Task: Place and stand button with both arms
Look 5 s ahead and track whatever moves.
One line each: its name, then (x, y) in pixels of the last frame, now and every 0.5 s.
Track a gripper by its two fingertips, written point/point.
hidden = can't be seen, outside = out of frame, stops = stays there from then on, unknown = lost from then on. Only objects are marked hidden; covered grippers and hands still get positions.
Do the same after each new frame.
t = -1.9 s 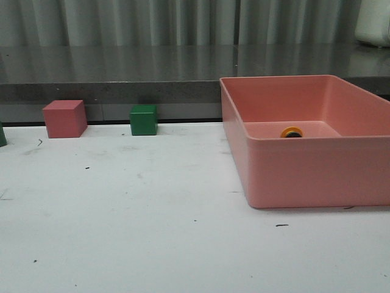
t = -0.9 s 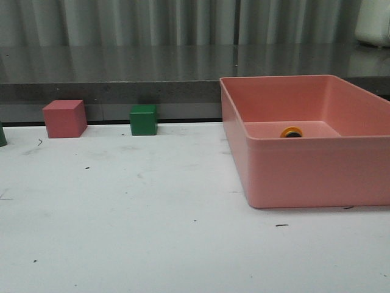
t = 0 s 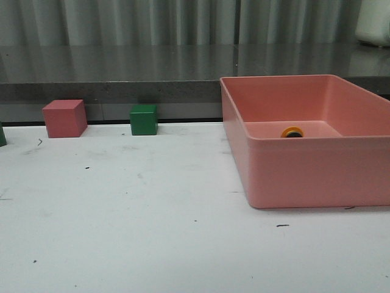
yellow-capped push button: (295, 148) (295, 148) (295, 148) (295, 148) (295, 148) (297, 148) (301, 100) (198, 46) (100, 117) (85, 169) (94, 183)
robot's right gripper: outside outside outside (303, 69)/(347, 74) (278, 122)/(317, 129) (280, 145)/(308, 149) (285, 112)/(308, 116) (202, 14)/(227, 22) (39, 127)/(74, 132) (75, 181)/(104, 185) (79, 182)/(109, 187)

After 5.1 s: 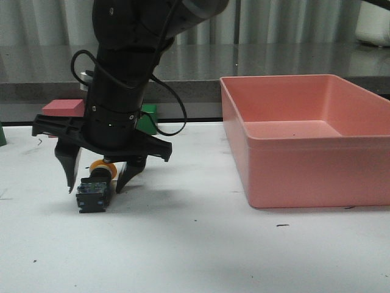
yellow-capped push button: (96, 186) (96, 186) (96, 186) (96, 186) (96, 186) (96, 186) (96, 186) (96, 186) (97, 178) (99, 164) (101, 151)
robot's left gripper: outside outside outside outside outside outside outside (45, 112)/(98, 104) (78, 177)/(126, 176) (83, 191)/(123, 191) (95, 183)/(115, 183)
robot's right gripper: (76, 181)/(113, 187) (72, 111)/(90, 116) (176, 30)/(176, 30) (365, 44)/(366, 44) outside outside stops

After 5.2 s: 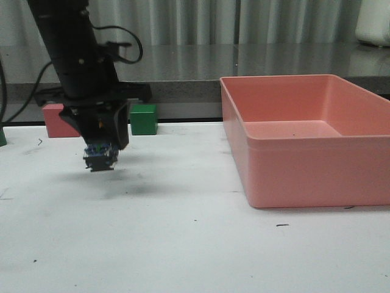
yellow-capped push button: (102, 145) (73, 88) (54, 91) (64, 136) (68, 166) stops
robot's left gripper: (101, 152)/(120, 152) (75, 78)/(95, 79) (53, 83)/(73, 84) (67, 129)/(86, 132) (68, 161)/(86, 165) (69, 161)/(87, 165) (56, 165)/(89, 172) (43, 84)/(79, 87) outside outside outside

